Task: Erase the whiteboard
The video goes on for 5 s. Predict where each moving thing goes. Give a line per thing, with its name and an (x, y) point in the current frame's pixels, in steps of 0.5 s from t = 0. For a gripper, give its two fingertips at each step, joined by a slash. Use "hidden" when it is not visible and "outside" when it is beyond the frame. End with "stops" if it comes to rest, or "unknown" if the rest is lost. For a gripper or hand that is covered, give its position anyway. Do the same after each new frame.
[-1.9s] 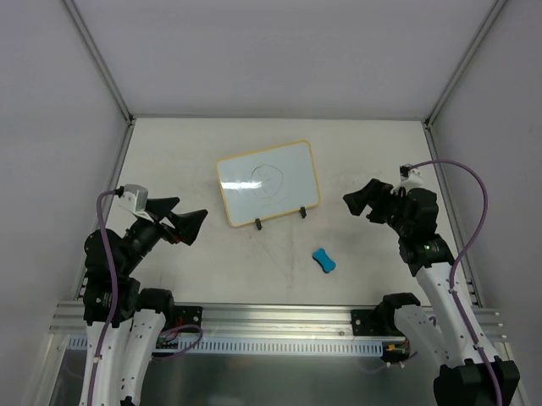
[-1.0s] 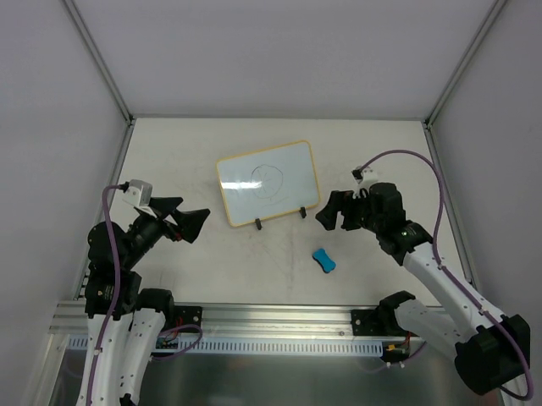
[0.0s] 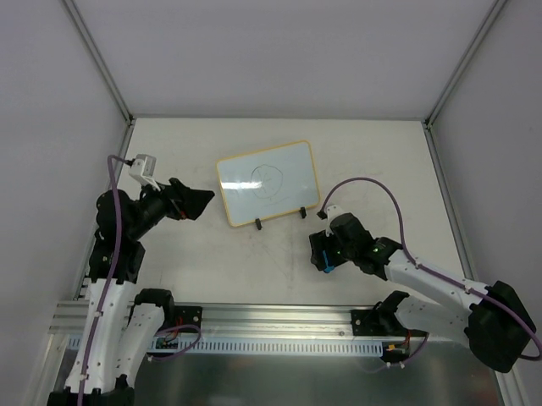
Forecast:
blue bone-shaped eraser: (324, 261) (324, 261) (324, 261) (315, 239) (303, 212) (294, 187) (289, 181) (283, 178) (275, 175) (271, 174) (266, 170)
left gripper: (215, 194)/(188, 185) (221, 173)/(195, 169) (220, 161)/(195, 158) (220, 166)/(198, 162) (221, 174)/(200, 170) (221, 171)/(205, 168) (232, 173)/(219, 170) (237, 174)/(228, 171) (234, 173)/(230, 171) stops
right gripper: (317, 268)/(332, 264) (318, 266)/(331, 260) (318, 263)/(330, 258) (310, 241)/(320, 236) (299, 215)/(309, 209) (290, 189)/(300, 184) (285, 183)/(295, 178) (279, 180)/(289, 175) (271, 177)/(281, 172) (266, 177)/(276, 172) (261, 173)/(271, 168)

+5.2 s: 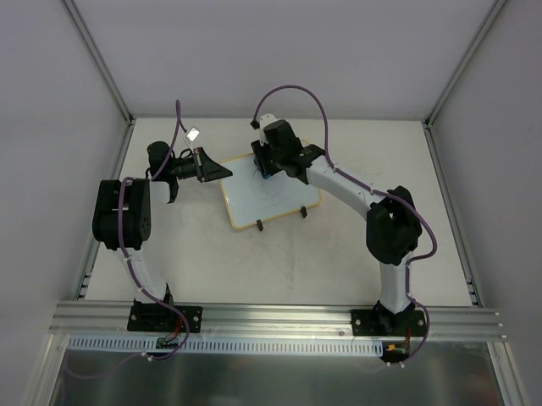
blue bone-shaped eraser: (263, 167) (257, 174) (260, 188) (268, 205) (272, 217) (268, 211) (257, 194) (252, 176) (259, 168) (273, 193) (277, 202)
right gripper: (258, 170)/(268, 165) (252, 177)/(263, 172) (256, 191)/(266, 186) (263, 208)/(273, 203) (267, 220)/(278, 215) (263, 213)/(273, 208) (252, 196)/(262, 191) (247, 178)/(257, 173) (254, 170)/(264, 166) (268, 195)/(278, 190) (273, 204)/(283, 199)

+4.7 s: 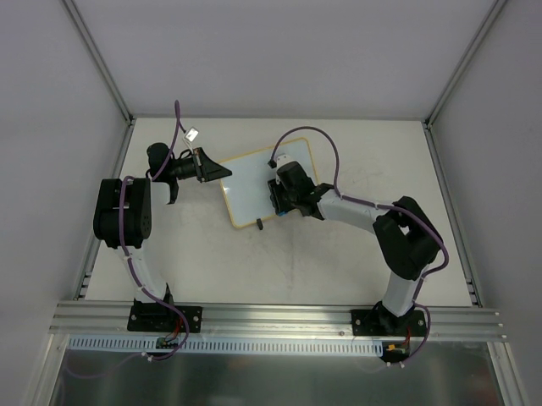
blue bone-shaped eraser: (279, 205) (276, 199) (272, 184) (269, 162) (274, 172) (283, 189) (276, 176) (272, 166) (277, 168) (287, 189) (293, 196)
right gripper: (274, 207)/(285, 202) (271, 201)/(281, 197) (268, 186)/(278, 182) (265, 164)/(275, 159) (270, 175)/(280, 170) (279, 191)/(289, 186) (272, 178)/(282, 174) (268, 168)/(278, 164) (272, 170)/(282, 166) (282, 191)/(293, 187) (288, 198)/(298, 194)

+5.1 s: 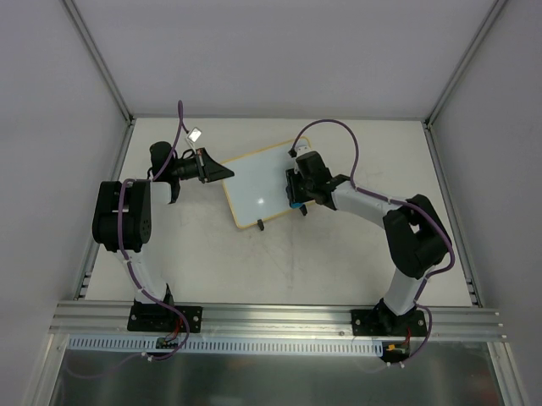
blue bone-shaped eraser: (294, 196) (314, 188) (310, 188) (279, 198) (261, 210) (273, 201) (304, 186) (329, 181) (334, 181) (317, 220) (315, 248)
right gripper: (289, 198)/(299, 194) (309, 189)/(319, 186) (305, 190)/(315, 186) (274, 201)/(284, 196) (257, 212)/(267, 207) (269, 204)/(279, 199) (299, 187)/(310, 184) (324, 182)/(334, 180) (329, 181)/(339, 181) (312, 221)/(322, 218) (308, 248)/(321, 244)

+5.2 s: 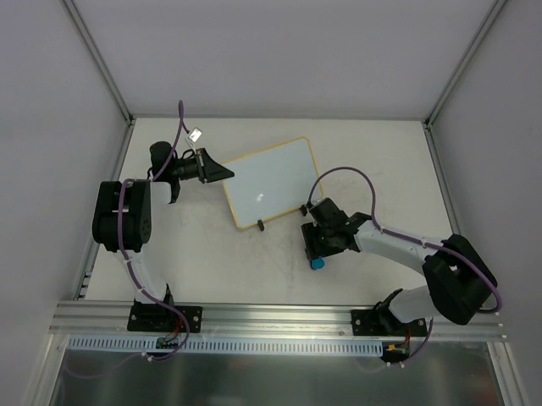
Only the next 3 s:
left gripper: (235, 175)/(233, 173) (235, 176)/(231, 173) (232, 176)/(226, 172) (223, 175)/(214, 171) (211, 175)/(198, 172) (203, 187)/(185, 186) (209, 217)/(187, 217)
right gripper: (307, 257)/(321, 253) (306, 254)/(321, 249) (306, 253)/(322, 249) (305, 246)/(321, 242) (306, 230)/(322, 227) (327, 228)/(343, 228) (331, 250)/(348, 250)

